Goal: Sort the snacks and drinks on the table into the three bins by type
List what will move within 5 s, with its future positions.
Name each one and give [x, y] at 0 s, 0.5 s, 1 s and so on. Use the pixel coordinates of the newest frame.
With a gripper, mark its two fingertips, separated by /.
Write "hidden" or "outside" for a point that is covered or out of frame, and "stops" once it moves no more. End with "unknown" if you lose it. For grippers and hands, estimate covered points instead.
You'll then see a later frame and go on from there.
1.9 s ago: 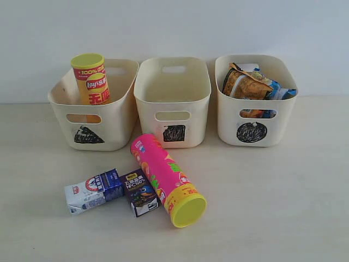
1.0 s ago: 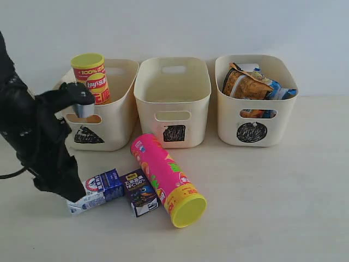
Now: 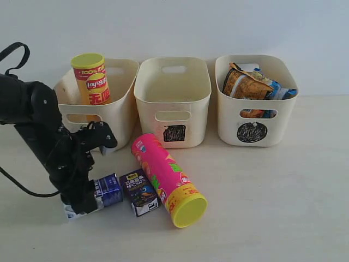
blue and white milk carton: [93, 196] [129, 115] [153, 72] [174, 42] [181, 69] [188, 95] [193, 116] [193, 116] hidden [193, 116] [193, 116]
purple juice box: [140, 193] [140, 193] [140, 193] [140, 193] [139, 193] [139, 193] [139, 193] [139, 193] [138, 193] [137, 194] [133, 196]
robot's left gripper: [89, 193]/[94, 210] [122, 117]/[135, 126] [170, 19]/[190, 18] [170, 49]/[188, 50] [171, 69]/[194, 70] [175, 54]/[191, 59] [182, 74]/[184, 75] [166, 134]/[165, 137] [188, 157]/[170, 193] [193, 182]/[171, 215] [196, 181]/[177, 211]

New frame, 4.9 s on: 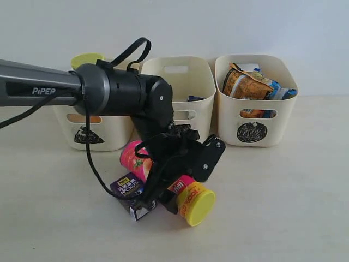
pink chip can: [167, 182] [189, 157] [210, 127] [187, 81] [128, 36] [75, 18] [67, 32] [82, 63] [78, 89] [73, 98] [73, 98]
yellow chip can: [95, 94] [95, 94] [95, 94] [95, 94] [96, 93] [98, 91] [108, 88] [113, 87] stops
robot's left gripper: [196, 182]/[177, 212] [208, 143]/[192, 176] [213, 108]/[202, 145] [193, 46]/[204, 84] outside/[113, 3] outside [47, 15]/[81, 21] [67, 32]/[98, 39] [62, 68]/[97, 75] [39, 37]/[67, 41] [90, 17]/[92, 16]

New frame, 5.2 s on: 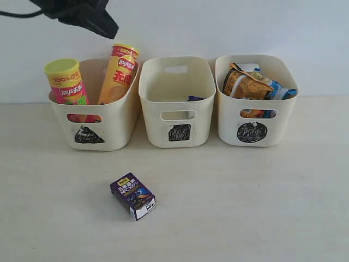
purple juice box: [133, 196] [133, 196] [133, 196] [133, 196] [133, 196] [133, 196] [139, 177] [154, 135] [170, 92] [184, 91] [188, 120]
robot's left gripper: [113, 33]/[115, 34] [124, 134]/[123, 136] [137, 146]/[119, 181] [137, 163]/[118, 196] [137, 179]/[115, 208] [144, 185]/[122, 213] [141, 180]/[130, 199] [163, 32]/[181, 43] [172, 50]/[190, 57] [171, 69]/[195, 75] [179, 29]/[182, 29]

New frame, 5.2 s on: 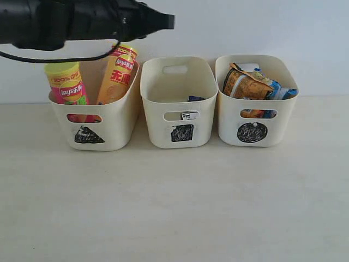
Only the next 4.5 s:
robot's left gripper: [150, 19]/[152, 20] outside outside outside outside outside outside outside outside outside

